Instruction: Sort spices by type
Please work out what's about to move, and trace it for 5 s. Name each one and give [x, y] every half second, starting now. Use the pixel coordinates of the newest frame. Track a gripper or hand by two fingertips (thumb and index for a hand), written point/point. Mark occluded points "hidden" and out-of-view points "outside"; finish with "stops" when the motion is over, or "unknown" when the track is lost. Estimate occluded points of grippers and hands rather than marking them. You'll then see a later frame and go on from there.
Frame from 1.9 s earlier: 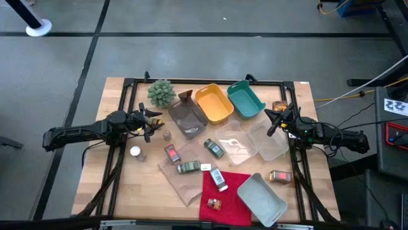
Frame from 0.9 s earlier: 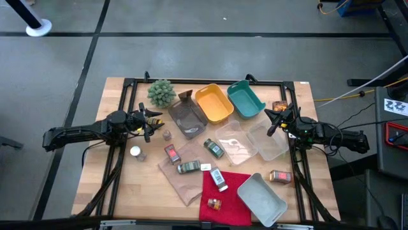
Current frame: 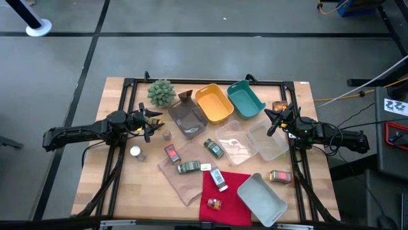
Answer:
human hand: outside outside outside outside outside outside outside outside [154, 229]/[149, 226] [158, 228]/[154, 222] [158, 226]/[153, 217]
robot's left gripper: [163, 115]/[165, 124] [163, 115]/[165, 124] [163, 115]/[165, 124] [163, 115]/[165, 124] [163, 114]/[165, 122] [159, 103]/[162, 111] [170, 82]/[176, 89] [184, 79]/[189, 86] [187, 84]/[190, 91] [187, 89]/[190, 97] [186, 88]/[190, 95]

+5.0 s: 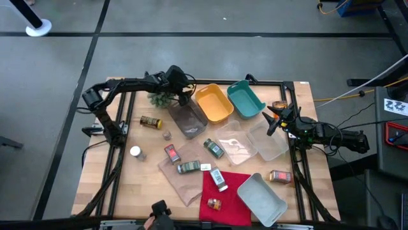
brown spice packet: [186, 96] [186, 95] [189, 89] [191, 84] [197, 77] [220, 75] [231, 82] [233, 88] [233, 89] [238, 92] [238, 92]
human hand: [158, 226]/[153, 217] [159, 225]/[154, 217] [160, 226]/[155, 217] [160, 226]/[155, 218] [161, 227]/[156, 218] [212, 229]/[208, 223] [215, 227]/[211, 220] [217, 225]/[212, 217] [217, 223]/[213, 214] [217, 222]/[213, 212] outside
robot's left gripper: [186, 88]/[190, 95] [186, 89]/[190, 96] [188, 91]/[189, 93] [191, 87]/[191, 87] [200, 73]/[200, 73] [224, 73]/[224, 73] [238, 80]/[238, 80] [235, 87]/[235, 87] [235, 86]/[235, 86] [234, 84]/[235, 87] [229, 74]/[231, 77]

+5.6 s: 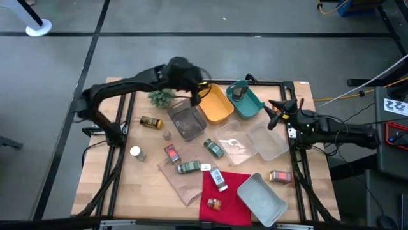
robot's left gripper: [206, 86]/[207, 88] [180, 100]/[180, 102] [177, 106]/[178, 107] stops
robot's right gripper: [263, 105]/[269, 100] [266, 97]/[272, 92] [276, 100]/[281, 95] [278, 104]/[283, 99] [273, 98]/[280, 95] [272, 97]/[279, 95] [278, 109]/[282, 104] [283, 118]/[285, 112] [284, 122]/[286, 115] [284, 120]/[285, 117] [284, 119]/[284, 118]

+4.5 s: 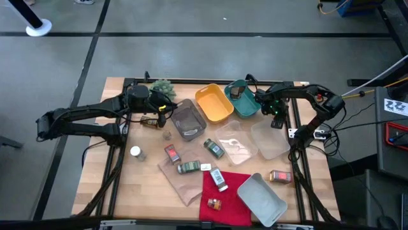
orange spice packet: hidden hidden hidden hidden hidden [240, 91] [235, 90] [222, 91] [213, 92] [209, 95] [209, 96]
robot's left gripper: [177, 106]/[178, 107] [177, 106]/[178, 107] [177, 106]/[178, 107] [177, 106]/[178, 107] [192, 99]/[192, 101] [203, 95]/[206, 100] [210, 97]/[212, 102] [210, 93]/[212, 97] [210, 91]/[212, 95] stops
robot's right gripper: [284, 120]/[285, 117] [284, 119]/[284, 119] [289, 113]/[289, 112] [288, 102]/[288, 101] [276, 95]/[276, 95] [250, 100]/[250, 99] [242, 99]/[242, 98] [229, 100]/[229, 100] [220, 101]/[220, 101] [216, 105]/[216, 104] [216, 106]/[216, 103]

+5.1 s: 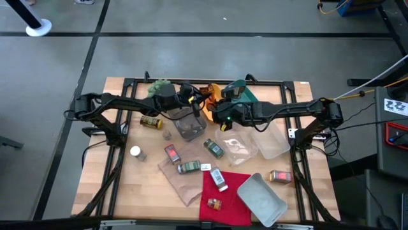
orange spice packet: [208, 96] [206, 108] [203, 121] [201, 128] [203, 129] [203, 128] [213, 120] [225, 109] [233, 96] stops
robot's left gripper: [211, 93]/[211, 94] [210, 105]/[210, 105] [209, 120]/[209, 121] [210, 126]/[210, 126] [211, 125]/[211, 126] [211, 125]/[211, 125] [212, 120]/[211, 126] [210, 113]/[210, 119] stops
robot's right gripper: [216, 107]/[216, 102] [217, 108]/[218, 100] [217, 114]/[217, 106] [213, 125]/[212, 117] [213, 129]/[212, 121] [212, 125]/[212, 125] [214, 125]/[214, 125] [222, 110]/[222, 110] [239, 92]/[239, 92] [242, 93]/[242, 93] [241, 95]/[241, 95]

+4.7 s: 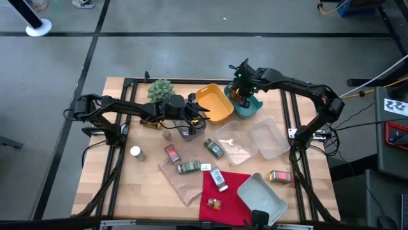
robot's left gripper: [210, 112]/[210, 118] [210, 112]/[210, 118] [210, 112]/[210, 118] [210, 112]/[210, 118] [205, 112]/[205, 118] [184, 122]/[185, 128] [167, 125]/[168, 131] [162, 124]/[166, 132] [162, 128]/[166, 136] stops
robot's right gripper: [241, 93]/[241, 93] [241, 96]/[241, 96] [242, 95]/[243, 92] [249, 92]/[251, 87] [253, 89]/[255, 85] [253, 91]/[255, 86] [252, 93]/[254, 89] stops

